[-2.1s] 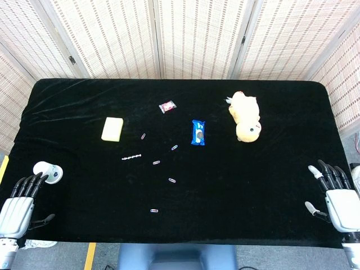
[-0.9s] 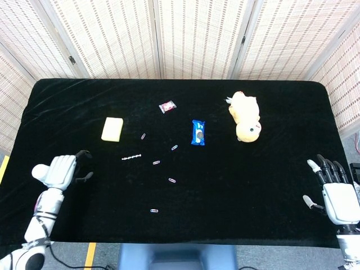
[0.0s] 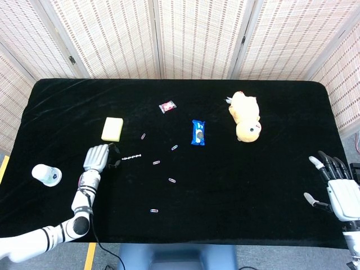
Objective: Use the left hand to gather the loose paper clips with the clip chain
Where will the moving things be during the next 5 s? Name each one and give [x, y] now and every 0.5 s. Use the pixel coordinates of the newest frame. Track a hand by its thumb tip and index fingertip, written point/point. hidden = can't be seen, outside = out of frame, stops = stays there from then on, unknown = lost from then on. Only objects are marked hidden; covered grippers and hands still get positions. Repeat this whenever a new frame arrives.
silver beaded clip chain: [132, 157] [132, 157] [132, 157] [132, 157] [132, 158] [130, 157] [130, 155] [140, 160] [149, 161] [151, 163] [144, 163]
paper clip: [156, 163] [156, 163] [156, 163] [156, 163] [156, 163] [156, 163] [156, 163] [156, 163] [156, 163] [156, 163] [148, 163]
left robot hand: [119, 161]/[119, 152] [128, 164]/[128, 156] [129, 163]/[128, 156] [130, 162]/[129, 156] [130, 161]/[129, 157] [128, 161]/[127, 156] [127, 158]/[126, 154] [137, 163]/[136, 158] [146, 164]/[145, 159] [149, 166]/[148, 161] [141, 165]/[140, 161]
right robot hand: [305, 194]/[310, 157] [308, 195]/[315, 158] [309, 194]/[316, 157] [310, 194]/[317, 157] [310, 194]/[317, 157] [310, 194]/[318, 157] [308, 193]/[315, 157] [308, 193]/[317, 155] [316, 194]/[329, 156] [328, 196]/[349, 158] [327, 196]/[346, 158]

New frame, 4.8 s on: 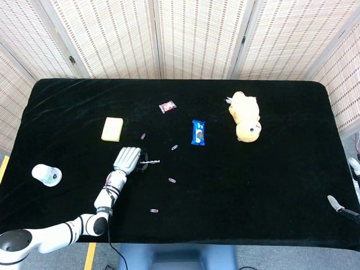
silver beaded clip chain: [150, 162] [135, 164] [124, 179] [119, 196] [125, 206] [139, 209] [145, 210] [141, 199] [144, 183] [154, 179] [160, 180]
paper clip: [154, 162] [139, 164] [129, 179] [124, 197] [129, 207] [143, 209] [149, 210] [145, 200] [148, 184] [158, 180] [164, 181]
paper clip: [154, 211] [154, 211] [154, 211] [154, 211] [154, 211] [154, 211] [154, 211] [150, 201] [153, 185] [162, 181] [168, 182]
left robot hand: [147, 164]/[146, 160] [132, 167]/[131, 162] [121, 182]/[121, 177] [116, 199]/[115, 194] [121, 209]/[121, 204] [136, 211]/[137, 206] [141, 211]/[142, 206] [137, 201]/[138, 197] [140, 185]/[141, 181] [150, 180]/[151, 176] [156, 182]/[158, 177]
right robot hand: [328, 196]/[349, 158] [324, 196]/[342, 158] [317, 196]/[330, 157] [312, 197]/[322, 158] [310, 199]/[321, 159] [318, 202]/[331, 163] [322, 204]/[337, 164] [323, 202]/[340, 162] [332, 201]/[352, 163] [342, 201]/[359, 164] [349, 205]/[359, 168]

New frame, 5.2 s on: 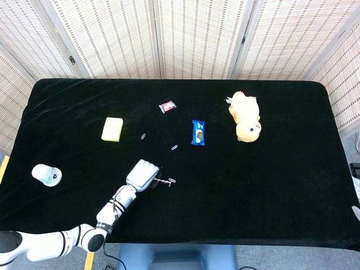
silver beaded clip chain: [162, 181] [163, 178] [165, 179] [158, 167] [150, 154] [139, 141] [140, 139] [140, 138] [138, 138] stops
paper clip: [166, 182] [166, 179] [168, 181] [162, 168] [154, 155] [143, 142] [144, 140] [144, 139] [142, 138] stops
paper clip: [170, 183] [170, 181] [172, 182] [166, 169] [159, 156] [148, 142] [148, 140] [148, 139] [147, 138] stops
paper clip: [172, 181] [172, 180] [172, 180] [165, 168] [157, 155] [146, 141] [146, 139] [146, 138] [145, 137] stops
left robot hand: [158, 182]/[160, 177] [159, 179]/[161, 174] [161, 181]/[163, 176] [154, 169]/[156, 164] [146, 156]/[147, 151] [135, 143]/[135, 138] [137, 141]/[137, 137] [137, 140]/[137, 136] [135, 140]/[135, 135] stops

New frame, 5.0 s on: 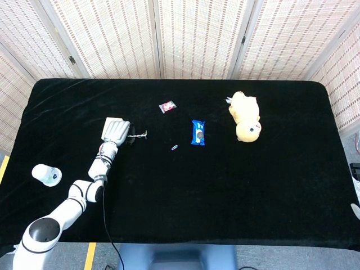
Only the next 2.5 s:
silver beaded clip chain: [137, 136] [137, 140] [129, 158] [119, 174] [121, 176] [121, 176]
paper clip: [141, 136] [142, 140] [133, 158] [124, 173] stops
paper clip: [146, 136] [147, 140] [139, 158] [130, 173] stops
paper clip: [144, 135] [145, 139] [137, 156] [128, 172] stops
paper clip: [145, 134] [146, 138] [138, 155] [129, 170] stops
left robot hand: [134, 138]/[134, 133] [134, 142]/[134, 137] [126, 160]/[125, 155] [115, 177]/[115, 165] [114, 180]/[116, 151] [88, 178]/[88, 141]
right robot hand: [351, 204]/[359, 167] [348, 204]/[359, 167] [339, 204]/[359, 166] [335, 204]/[358, 166] [337, 205]/[359, 167] [339, 203]/[359, 166]

